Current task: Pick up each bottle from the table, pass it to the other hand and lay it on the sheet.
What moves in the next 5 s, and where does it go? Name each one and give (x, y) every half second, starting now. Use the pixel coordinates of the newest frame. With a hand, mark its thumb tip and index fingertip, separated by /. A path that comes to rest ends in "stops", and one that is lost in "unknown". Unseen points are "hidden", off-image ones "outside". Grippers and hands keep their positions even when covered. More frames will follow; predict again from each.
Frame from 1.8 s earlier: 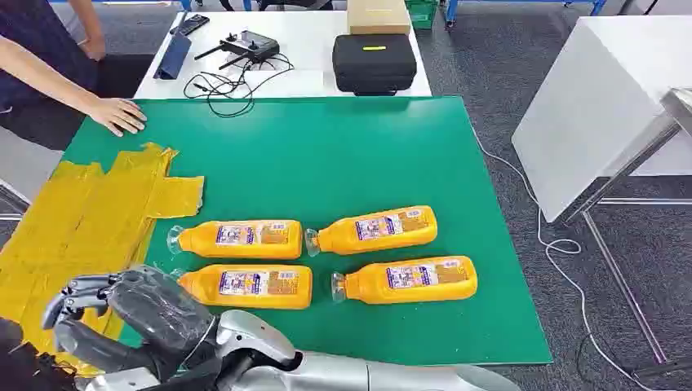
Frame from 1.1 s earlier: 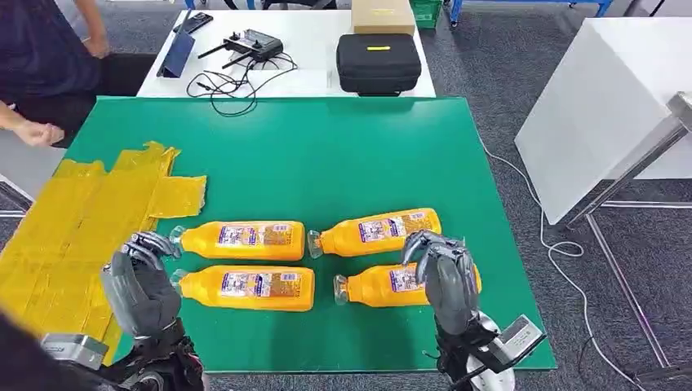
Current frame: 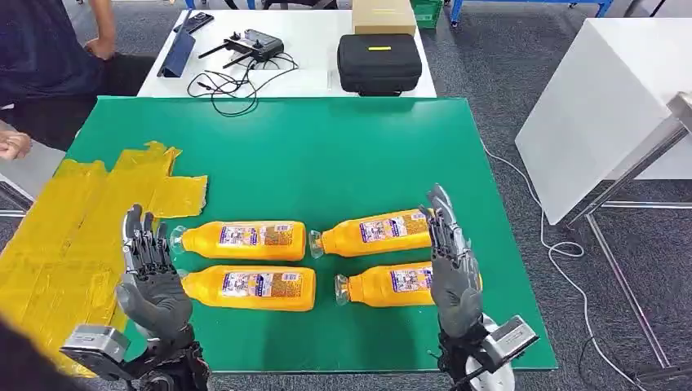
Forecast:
orange detergent bottle: (411, 283) (411, 283) (411, 283) (411, 283) (411, 283) (417, 282) (427, 280) (428, 278) (427, 273) (399, 292) (383, 282)
left robot hand: (121, 287)/(136, 205) (130, 281)/(146, 216) (128, 289)/(145, 227) (138, 284)/(156, 223) (148, 279)/(167, 220) (157, 273)/(176, 216) (164, 268)/(184, 211) (173, 264)/(194, 207) (174, 260)/(197, 205) (177, 258)/(197, 202) (156, 261)/(167, 204)
right robot hand: (437, 270)/(437, 185) (414, 294)/(428, 203) (413, 314)/(437, 247) (416, 316)/(434, 253) (420, 318)/(431, 258) (427, 316)/(435, 261) (436, 310)/(444, 256) (436, 305)/(443, 249) (440, 300)/(441, 252) (431, 314)/(413, 267) (413, 308)/(407, 244)
human hand on the left: (19, 134)/(30, 142) outside (61, 85)/(68, 96) (97, 73)/(104, 76) (133, 61)/(140, 55) (155, 55)/(163, 44) (155, 57)/(163, 46) (154, 60)/(161, 50) (157, 59)/(164, 60) (160, 57)/(167, 64) (157, 53)/(165, 61)

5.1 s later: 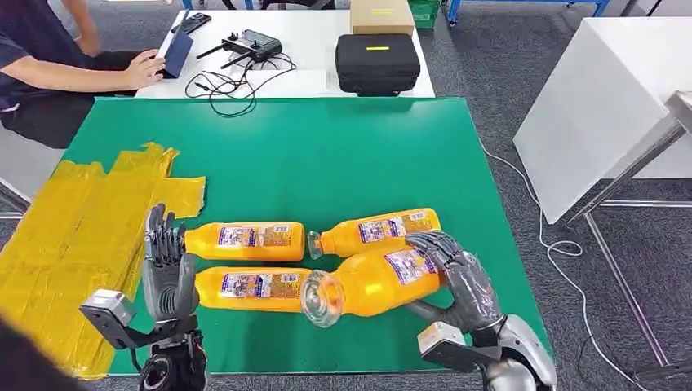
orange detergent bottle: (381, 279) (329, 217) (274, 212) (236, 224) (206, 247) (178, 269) (162, 269) (116, 250) (70, 232) (138, 240) (149, 241)
orange detergent bottle: (240, 240) (240, 240) (240, 240) (240, 240) (240, 240) (240, 240) (240, 240) (240, 240) (240, 240) (240, 240) (252, 225)
left robot hand: (150, 262)/(159, 205) (225, 262)/(192, 199) (254, 255)/(213, 189) (252, 246)/(210, 181) (236, 252)/(197, 195) (220, 270)/(187, 223) (202, 274)/(169, 227) (149, 264)/(122, 212) (95, 255)/(76, 198) (171, 251)/(168, 205) (162, 257)/(158, 205)
right robot hand: (410, 306)/(407, 238) (361, 247)/(355, 191) (315, 241)/(304, 186) (280, 260)/(265, 202) (251, 287)/(231, 225) (230, 309)/(197, 241) (230, 317)/(188, 243) (256, 306)/(229, 236) (282, 296)/(270, 229) (289, 302)/(275, 234) (281, 312)/(269, 246)
human hand on the left: (157, 52)/(164, 60) (137, 59)/(145, 68) (131, 69)/(139, 78) outside outside (91, 95)/(99, 103) (108, 97)/(117, 100) outside outside outside outside

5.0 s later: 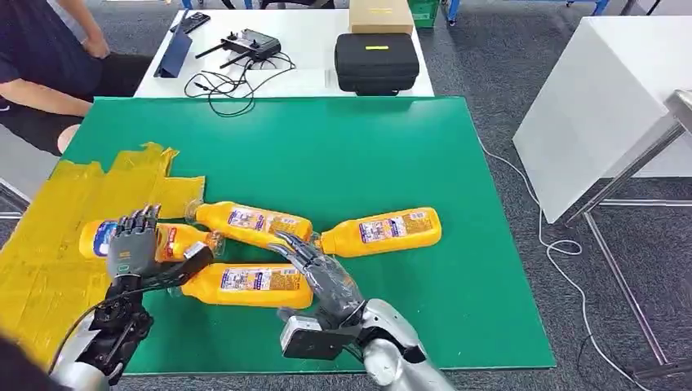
orange detergent bottle: (149, 241) (170, 221) (166, 220) (163, 219) (123, 171) (198, 135) (227, 134) (183, 112) (125, 83) (67, 54) (119, 76)
orange detergent bottle: (244, 284) (243, 288) (242, 289) (241, 289) (240, 293) (251, 264) (271, 207) (249, 205) (217, 217) (184, 230) (173, 235)
orange detergent bottle: (252, 225) (257, 214) (263, 201) (268, 188) (272, 181) (271, 182) (270, 186) (265, 199) (258, 214) (251, 229) (252, 224)
left robot hand: (162, 257)/(158, 205) (160, 231)/(161, 197) (138, 212)/(132, 167) (117, 194)/(103, 137) (100, 185)/(90, 129) (103, 189)/(107, 134) (79, 200)/(85, 159) (108, 212)/(108, 171) (152, 223)/(144, 177) (196, 233)/(180, 184) (188, 237)/(172, 192)
right robot hand: (281, 312)/(269, 246) (276, 316)/(268, 252) (267, 315)/(265, 259) (259, 314)/(262, 265) (262, 314)/(266, 269) (277, 291)/(282, 248) (305, 249)/(308, 200) (289, 254)/(290, 199) (261, 272)/(260, 211) (232, 289)/(230, 224) (224, 294)/(223, 229)
human hand on the left: outside (89, 80)/(98, 90) (100, 128)/(93, 145) (111, 176)/(88, 200) (88, 145)/(80, 170) (169, 107)/(173, 137) (198, 106)/(202, 140) (167, 102)/(174, 131) (126, 95)/(137, 118) (84, 88)/(99, 104) (119, 102)/(136, 123)

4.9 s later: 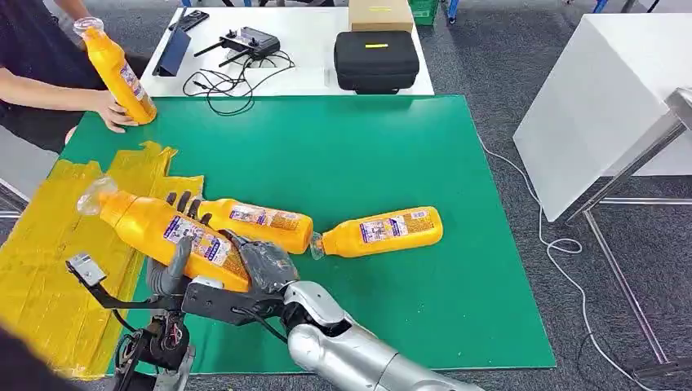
orange detergent bottle: (173, 235) (173, 232) (105, 230) (66, 256) (81, 269) (125, 267) (148, 247) (152, 246) (138, 243) (61, 193) (21, 100)
left robot hand: (187, 239)/(173, 193) (191, 230)/(170, 186) (138, 244)/(113, 184) (88, 276)/(70, 212) (109, 283)/(102, 222) (146, 283)/(151, 224) (160, 260)/(167, 216) (168, 241)/(166, 193) (165, 221)/(164, 165) (129, 196)/(164, 139) (117, 204)/(165, 145)
right robot hand: (224, 294)/(224, 230) (224, 294)/(218, 225) (252, 265)/(259, 206) (272, 249)/(279, 197) (278, 246)/(285, 195) (283, 250)/(289, 199) (284, 253)/(288, 202) (297, 248)/(303, 199) (314, 243)/(323, 196) (333, 250)/(345, 198) (352, 256)/(358, 207)
human hand on the left: (119, 102)/(136, 122) (117, 103)/(134, 124) (106, 92)/(121, 126) (99, 99)/(114, 127) (102, 103)/(116, 123) (104, 107)/(116, 123) (78, 151)/(51, 175) (85, 186)/(52, 225) (91, 206)/(60, 252) (55, 171)/(29, 197) (55, 116)/(62, 127)

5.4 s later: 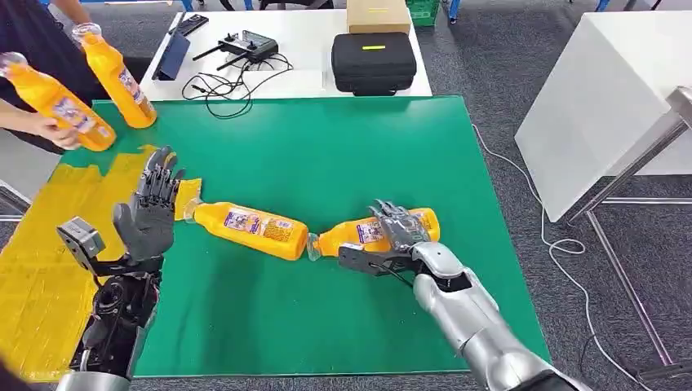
orange detergent bottle: (59, 105) (97, 102) stops
orange detergent bottle: (375, 233) (375, 233) (377, 234) (374, 222) (350, 184) (283, 154) (210, 163) (185, 187) (180, 206) (157, 200) (76, 218)
left robot hand: (118, 204)/(165, 148) (111, 208)/(159, 151) (104, 213)/(148, 157) (90, 225)/(127, 170) (93, 230)/(117, 177) (153, 215)/(148, 168) (217, 198)/(189, 147) (209, 219)/(190, 146) (203, 225)/(190, 175) (193, 214)/(160, 174) (105, 240)/(97, 177)
right robot hand: (365, 255)/(370, 207) (378, 253)/(383, 200) (386, 252)/(387, 208) (388, 242)/(389, 202) (370, 215)/(375, 171) (307, 202)/(317, 149) (240, 220)/(255, 164) (219, 244)/(233, 187) (216, 265)/(226, 207) (221, 266)/(231, 209) (263, 211)/(266, 178)
human hand on the left: (67, 127)/(79, 143) (86, 140)/(88, 158) (91, 122)/(91, 141) (92, 124)/(92, 142) stops

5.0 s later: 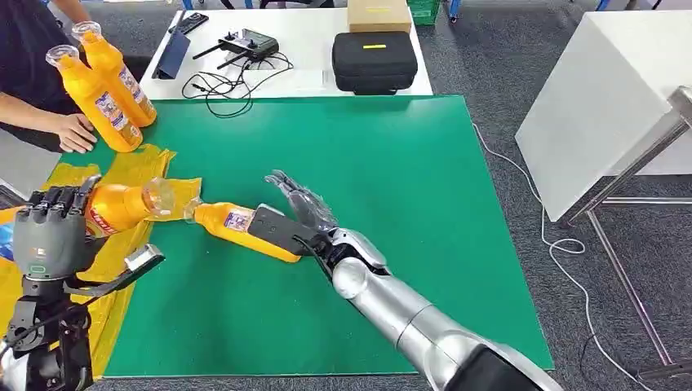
orange detergent bottle: (76, 218) (125, 236) (137, 251) (134, 259) (125, 257) (122, 254) (129, 252) (137, 252) (140, 250) (124, 245) (76, 240)
left robot hand: (105, 240)/(97, 177) (153, 252)/(153, 197) (162, 266)/(165, 215) (159, 271)/(161, 223) (151, 268)/(153, 221) (145, 263)/(148, 215) (146, 248)/(137, 199) (145, 221)/(111, 176) (119, 197)/(94, 146) (84, 177)/(84, 119) (82, 175)/(81, 117)
right robot hand: (263, 211)/(266, 178) (275, 211)/(280, 176) (283, 214)/(288, 177) (289, 218)/(293, 179) (296, 220)/(301, 182) (302, 221)/(309, 184) (303, 218)/(310, 181) (305, 214)/(313, 178) (301, 221)/(312, 178) (293, 235)/(306, 181) (289, 244)/(299, 185)
human hand on the left: (93, 127)/(95, 142) (92, 127)/(94, 142) (92, 127)/(94, 142) (92, 127)/(94, 142) (93, 128)/(95, 142) (95, 130)/(98, 144) (95, 129)/(99, 144) (90, 128)/(94, 145) (88, 192)/(80, 207) (76, 263)/(55, 281) (39, 211)/(22, 254)

